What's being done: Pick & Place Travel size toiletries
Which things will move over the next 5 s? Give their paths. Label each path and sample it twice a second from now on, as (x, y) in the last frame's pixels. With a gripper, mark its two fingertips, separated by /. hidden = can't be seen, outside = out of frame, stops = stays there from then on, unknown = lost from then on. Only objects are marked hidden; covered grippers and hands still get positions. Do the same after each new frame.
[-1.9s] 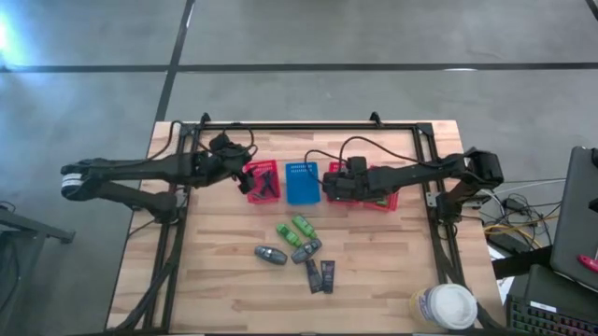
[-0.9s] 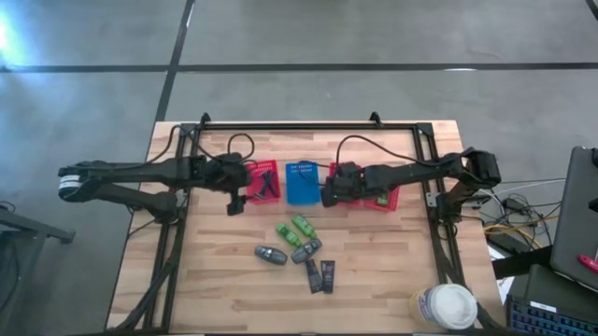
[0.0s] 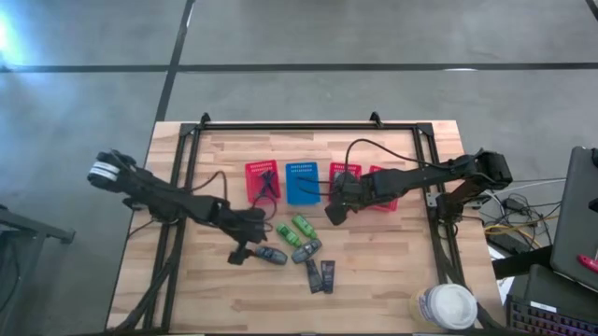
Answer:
gray bottle: (271, 255) (272, 254) (278, 241) (290, 206) (298, 201) (299, 201) (306, 198) (327, 187) (346, 185) (341, 188) (340, 188)
robot's left gripper: (268, 241)/(261, 257) (271, 245)/(264, 260) (273, 236)/(270, 247) (285, 197)/(284, 208) (298, 192)/(296, 203) (298, 192)/(297, 203) (299, 191)/(297, 203) (290, 181)/(290, 196) (276, 163)/(279, 177) (275, 166)/(278, 180) (281, 194)/(279, 208)
robot's right gripper: (333, 209)/(349, 197) (334, 209)/(348, 197) (324, 220)/(339, 211) (301, 202)/(313, 200) (299, 204)/(311, 202) (302, 207)/(311, 205) (303, 208)/(309, 207) (319, 191)/(328, 190) (349, 185)/(360, 185) (344, 185)/(358, 186) (342, 190)/(361, 186)

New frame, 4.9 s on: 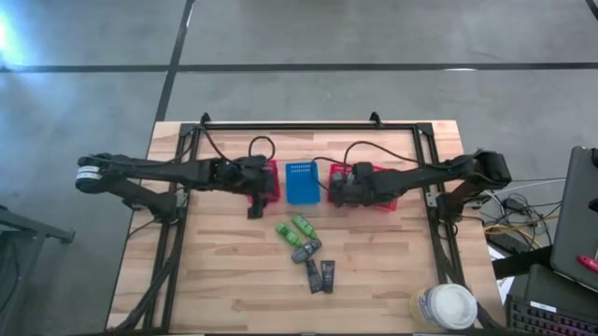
gray bottle: (306, 251) (306, 251) (306, 251) (309, 251) (313, 240) (316, 221) (318, 203) (324, 193) (332, 192) (336, 204) (339, 212)
robot's left gripper: (279, 184)/(279, 199) (286, 223)/(288, 237) (300, 246)/(303, 262) (302, 250)/(307, 269) (306, 245)/(311, 262) (306, 247)/(308, 259) (306, 203)/(308, 215) (323, 186)/(322, 199) (327, 179)/(323, 192) (336, 191)/(329, 202) (337, 196)/(330, 206)
robot's right gripper: (341, 186)/(360, 186) (352, 196)/(366, 188) (364, 199)/(377, 190) (365, 203)/(380, 192) (366, 203)/(380, 192) (367, 206)/(379, 197) (352, 202)/(364, 197) (350, 191)/(362, 190) (345, 194)/(356, 192) (341, 208)/(348, 203) (339, 213)/(344, 209)

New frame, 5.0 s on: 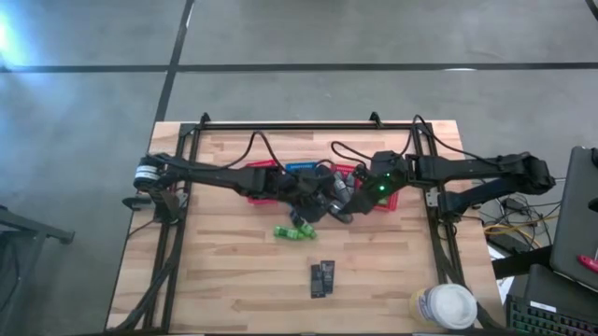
gray bottle: (339, 212) (340, 212) (340, 212) (341, 196) (340, 188) (345, 185) (351, 186) stops
green bottle: (289, 232) (289, 232) (289, 232) (289, 232) (289, 232) (289, 232) (289, 232) (289, 232) (289, 235) (290, 237) (302, 220)
robot's left gripper: (337, 196)/(330, 206) (337, 197)/(330, 208) (337, 197)/(330, 208) (325, 176)/(321, 191) (301, 177)/(303, 193) (277, 194)/(279, 209) (272, 219)/(267, 234) (284, 226)/(278, 241) (285, 223)/(281, 238) (284, 231)/(281, 241) (293, 207)/(291, 217)
robot's right gripper: (339, 213)/(344, 209) (335, 215)/(340, 211) (335, 214)/(339, 212) (341, 212)/(345, 210) (351, 188)/(358, 188) (347, 190)/(358, 190) (348, 185)/(363, 183) (352, 184)/(369, 181) (353, 190)/(368, 185) (353, 190)/(367, 187) (335, 196)/(343, 196)

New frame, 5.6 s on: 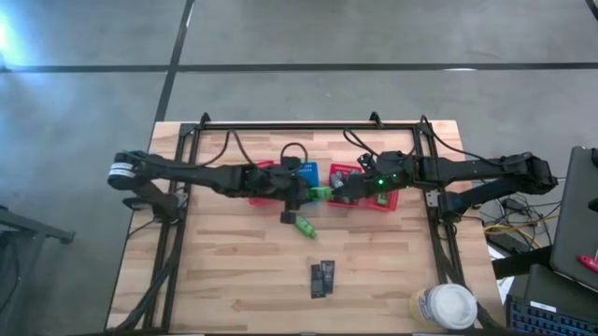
green bottle: (320, 193) (329, 191) (330, 191) (338, 193) (369, 189) hidden hidden hidden hidden hidden hidden
robot's left gripper: (314, 186)/(313, 197) (325, 184)/(325, 195) (325, 184)/(325, 195) (320, 184)/(319, 199) (297, 183)/(298, 199) (284, 187)/(285, 202) (281, 185)/(280, 200) (301, 213)/(292, 225) (304, 217)/(296, 228) stops
robot's right gripper: (332, 193)/(341, 193) (333, 191)/(340, 191) (335, 192)/(339, 192) (341, 193)/(345, 193) (390, 183)/(395, 182) (385, 184)/(392, 184) (374, 193)/(388, 194) (368, 193)/(386, 191) stops

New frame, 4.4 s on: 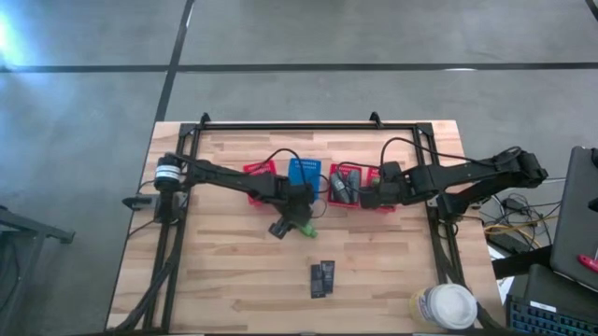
green bottle: (305, 227) (305, 228) (305, 228) (304, 228) (308, 222) (317, 203) (325, 192) (327, 191) (331, 191) (339, 189) (382, 191)
robot's left gripper: (304, 216)/(297, 227) (302, 220)/(298, 224) (305, 216)/(295, 230) (301, 220)/(293, 231) (300, 220)/(296, 227) (316, 193)/(314, 203) (319, 185)/(318, 195) (323, 184)/(322, 194) (323, 185)/(322, 195) (315, 185)/(313, 198) (299, 186)/(299, 199)
robot's right gripper: (370, 193)/(386, 190) (370, 193)/(384, 190) (369, 194)/(385, 190) (368, 194)/(386, 190) (360, 197)/(374, 194) (336, 197)/(345, 194) (333, 196)/(343, 195) (329, 193)/(340, 192) (330, 194)/(336, 193) (340, 192)/(344, 191) (389, 191)/(396, 191)

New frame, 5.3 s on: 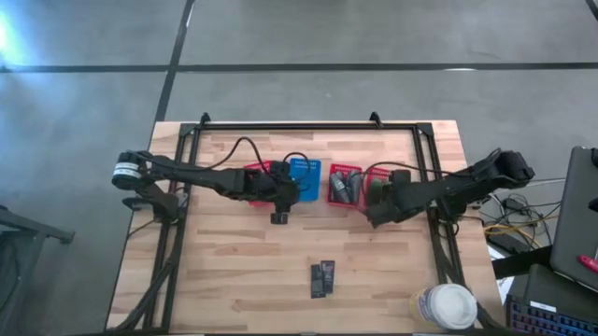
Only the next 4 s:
dark gray tube: (317, 282) (317, 282) (317, 282) (316, 284) (314, 290) (312, 293) (305, 285) (302, 224) (294, 183)
robot's left gripper: (297, 187)/(297, 200) (297, 206)/(294, 218) (304, 255)/(294, 263) (320, 266)/(308, 273) (318, 272)/(306, 278) (316, 278)/(304, 284) (309, 277)/(303, 281) (295, 229)/(295, 236) (284, 183)/(288, 182)
robot's right gripper: (390, 188)/(397, 188) (380, 194)/(396, 192) (382, 201)/(397, 196) stops

